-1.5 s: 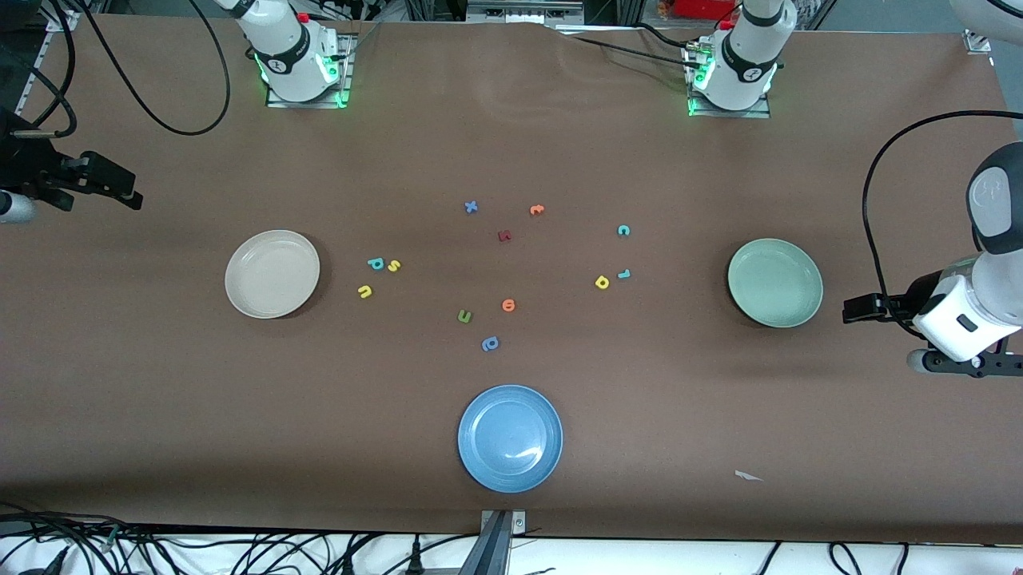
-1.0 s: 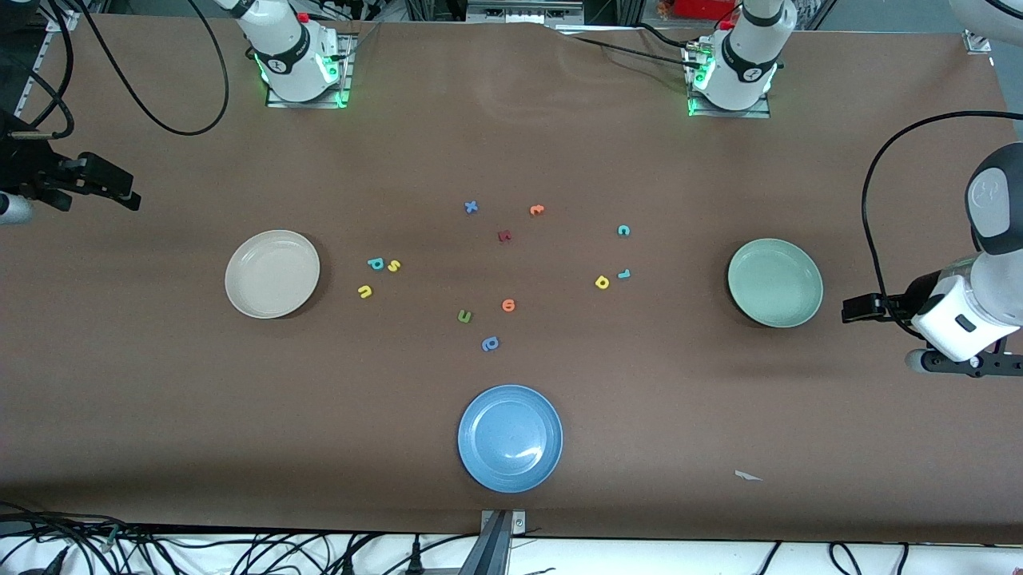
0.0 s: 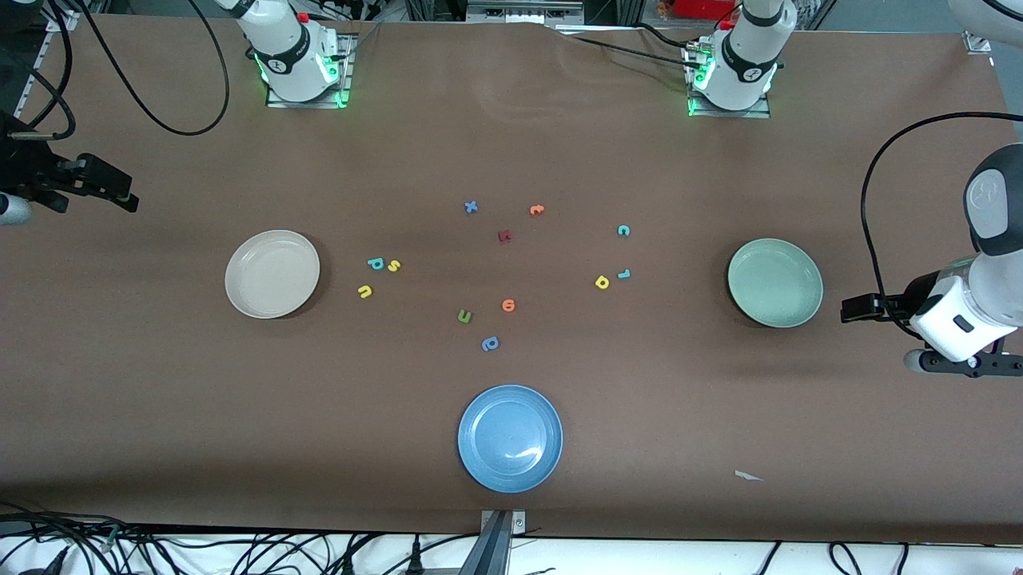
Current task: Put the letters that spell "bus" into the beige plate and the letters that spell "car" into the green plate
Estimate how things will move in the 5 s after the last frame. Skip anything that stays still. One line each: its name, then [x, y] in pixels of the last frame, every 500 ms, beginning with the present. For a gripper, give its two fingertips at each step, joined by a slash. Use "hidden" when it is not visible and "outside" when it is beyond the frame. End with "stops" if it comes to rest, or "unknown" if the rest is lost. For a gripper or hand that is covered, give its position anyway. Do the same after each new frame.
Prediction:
robot's right gripper: [69, 206]/[133, 206] [69, 206]/[133, 206] [69, 206]/[133, 206] [64, 210]/[129, 209] [28, 191]/[98, 192] stops

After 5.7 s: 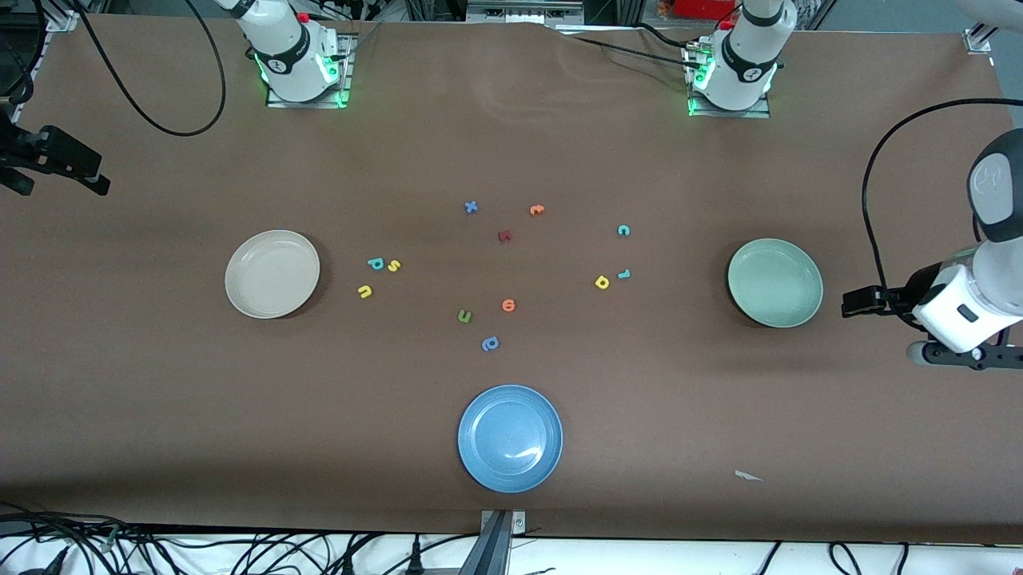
robot's left gripper: [846, 311]/[904, 314] [856, 298]/[917, 301] [854, 285]/[915, 289] [839, 280]/[898, 286] [785, 275]/[839, 279] [704, 276]/[754, 273] [619, 302]/[662, 289] [579, 290]/[618, 279] [582, 292]/[619, 280] [579, 294]/[611, 281] [583, 294]/[605, 284]
robot's right gripper: [34, 189]/[104, 189] [34, 189]/[104, 189] [55, 190]/[121, 190] [149, 240]/[205, 235] [255, 289]/[304, 287] [311, 290]/[351, 304] [338, 284]/[369, 310] [354, 281]/[377, 303] [356, 283]/[374, 301] [361, 290]/[369, 297] [346, 291]/[355, 298]

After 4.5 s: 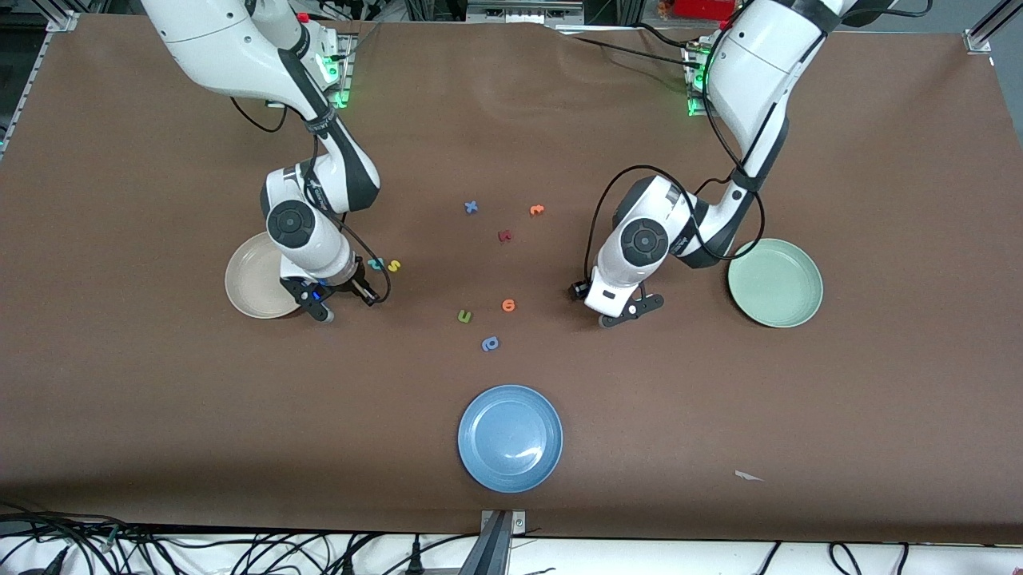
yellow letter a: hidden hidden hidden hidden hidden hidden [740, 269] [773, 268] [771, 272] hidden hidden
robot's left gripper: [579, 294]/[611, 281] [583, 294]/[604, 285] [584, 293]/[603, 285] [588, 292]/[599, 287] [590, 295]/[600, 290] [627, 300]/[638, 295] [732, 276]/[745, 272] [777, 270]/[789, 268] [765, 274]/[782, 271] [739, 281]/[783, 276] [662, 280]/[703, 268]
robot's right gripper: [361, 290]/[369, 297] [341, 291]/[349, 298] [285, 283]/[295, 290] [280, 271]/[310, 291] [346, 259]/[371, 286] [362, 257]/[376, 279] [367, 257]/[379, 274] [372, 262]/[378, 271] [303, 270]/[313, 278] [256, 255]/[273, 266] [282, 258]/[320, 278]

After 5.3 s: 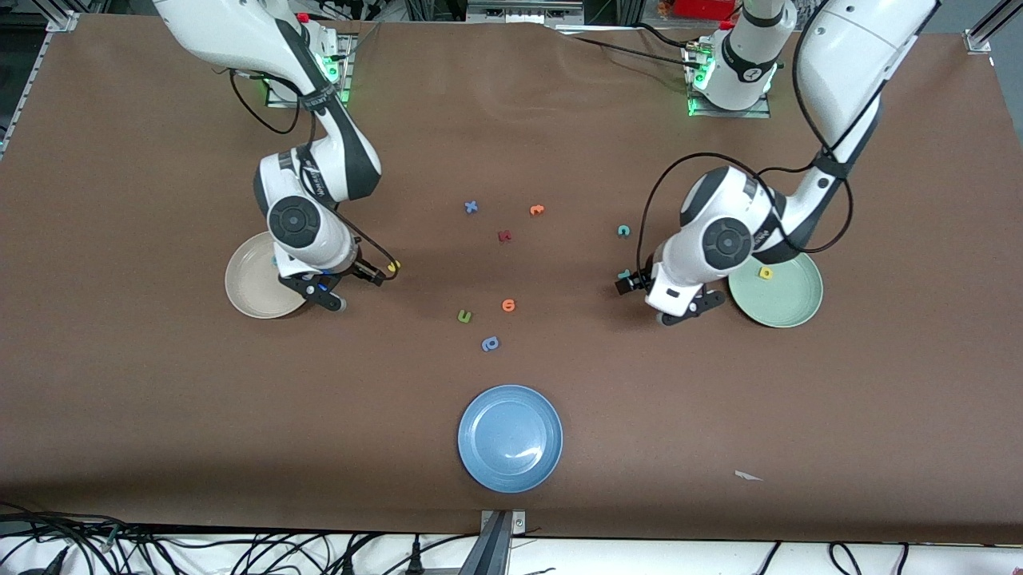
yellow letter s: [393, 265] [393, 265] [393, 265] hidden hidden hidden [265, 281] hidden [265, 283] stops
robot's left gripper: [625, 286]/[662, 271] [609, 249]/[645, 240] [604, 239]/[637, 231] [609, 231]/[640, 224] [610, 232]/[633, 227] [613, 232]/[631, 229] [612, 234]/[630, 230] [616, 233]/[627, 231] [631, 251]/[642, 248] [718, 272]/[731, 269] [779, 273]/[792, 271]
robot's right gripper: [339, 260]/[371, 278] [377, 264]/[399, 283] [380, 267]/[397, 281] [389, 262]/[405, 276] [395, 266]/[402, 272] [341, 274]/[350, 279] [248, 270]/[264, 276] [239, 268]/[280, 280] [180, 263]/[233, 272] [76, 265]/[144, 268] [73, 243]/[141, 246]

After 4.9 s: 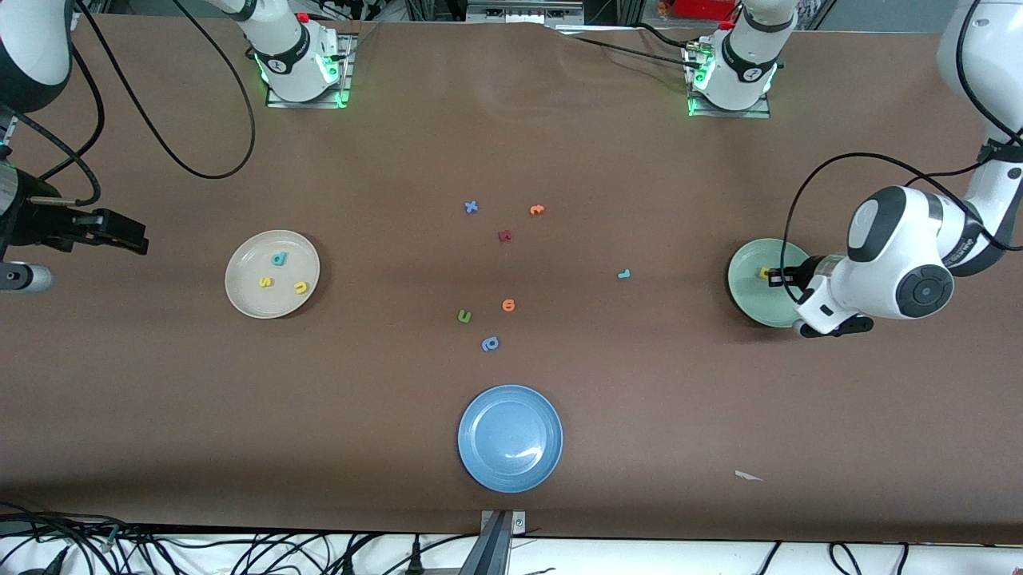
robot's left gripper: [772, 273]/[785, 271] [783, 272]/[797, 271] [774, 276]/[811, 274] [715, 302]/[756, 292] [644, 302]/[681, 285] [610, 294]/[644, 278] [609, 291]/[639, 276] [609, 287]/[635, 275] stops
robot's right gripper: [75, 245]/[143, 247] [67, 248]/[134, 251] [81, 242]/[147, 243] [82, 229]/[148, 228] [91, 196]/[156, 198] [93, 196]/[157, 199] [87, 197]/[151, 201] stops

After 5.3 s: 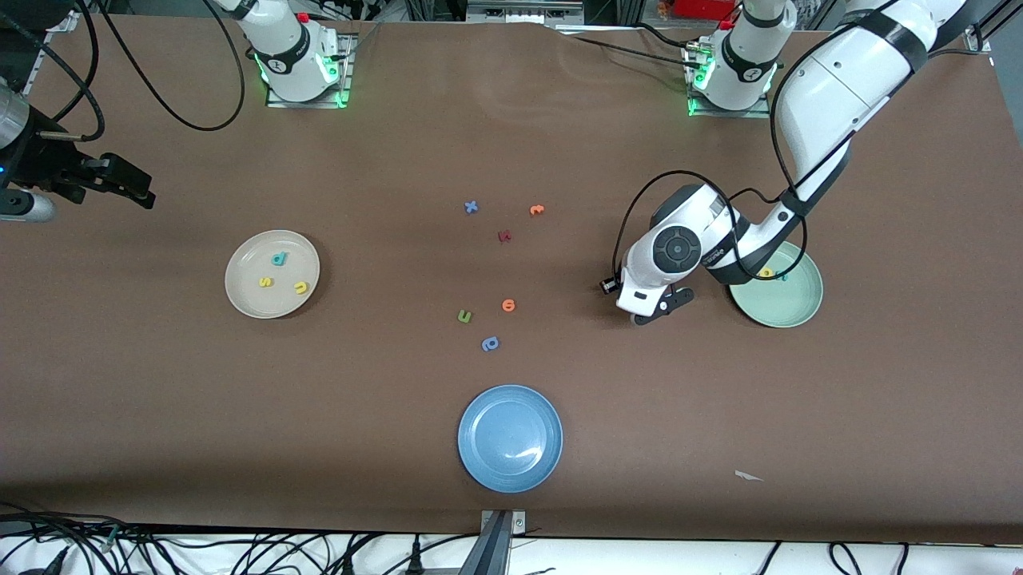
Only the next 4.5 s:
robot's left gripper: [612, 284]/[631, 274] [611, 281]/[631, 271] [613, 278]/[626, 271] [615, 280]/[626, 274] [654, 286]/[667, 279] [746, 265]/[760, 261] [745, 262]/[759, 260] [738, 275]/[770, 269] [795, 286]/[845, 277] [869, 290]/[926, 279]

